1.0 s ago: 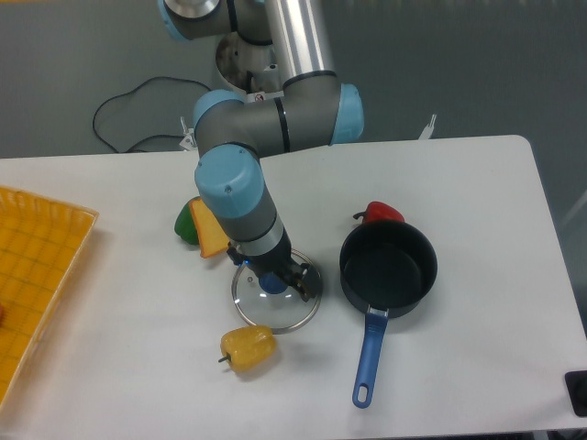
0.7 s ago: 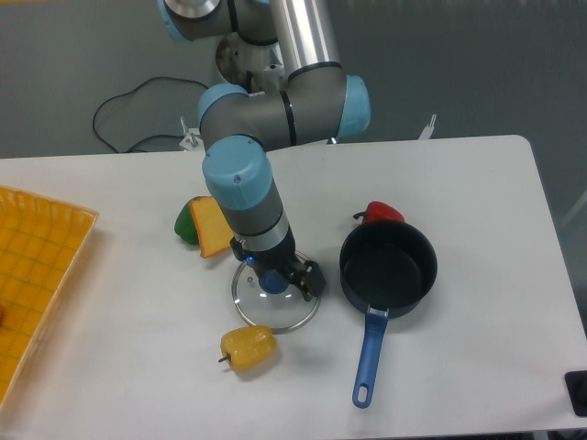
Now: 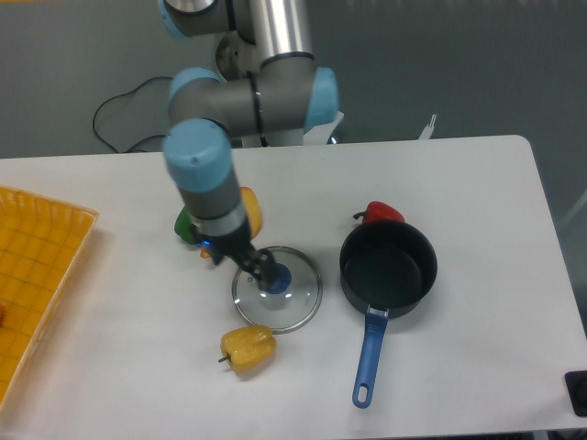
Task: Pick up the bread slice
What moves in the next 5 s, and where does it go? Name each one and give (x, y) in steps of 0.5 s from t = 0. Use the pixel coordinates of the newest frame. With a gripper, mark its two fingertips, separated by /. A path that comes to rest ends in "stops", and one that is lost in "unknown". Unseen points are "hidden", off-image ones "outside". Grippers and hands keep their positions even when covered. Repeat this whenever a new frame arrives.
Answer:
gripper: (267, 289)/(225, 265) (195, 254)/(162, 226) (200, 224)/(177, 190) (216, 215)/(193, 181) (220, 215)/(197, 182) (219, 219)/(198, 190) (213, 217)/(205, 205) (209, 214)/(207, 212) (218, 231)/(193, 198) (209, 233)/(182, 203) (208, 233)/(181, 203)

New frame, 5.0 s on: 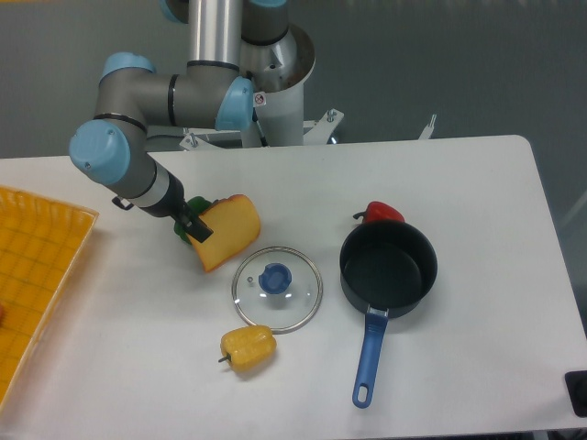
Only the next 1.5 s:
gripper: (208, 233)/(181, 203) (208, 240)/(184, 213) (200, 233)/(196, 229) (197, 232)/(197, 232)

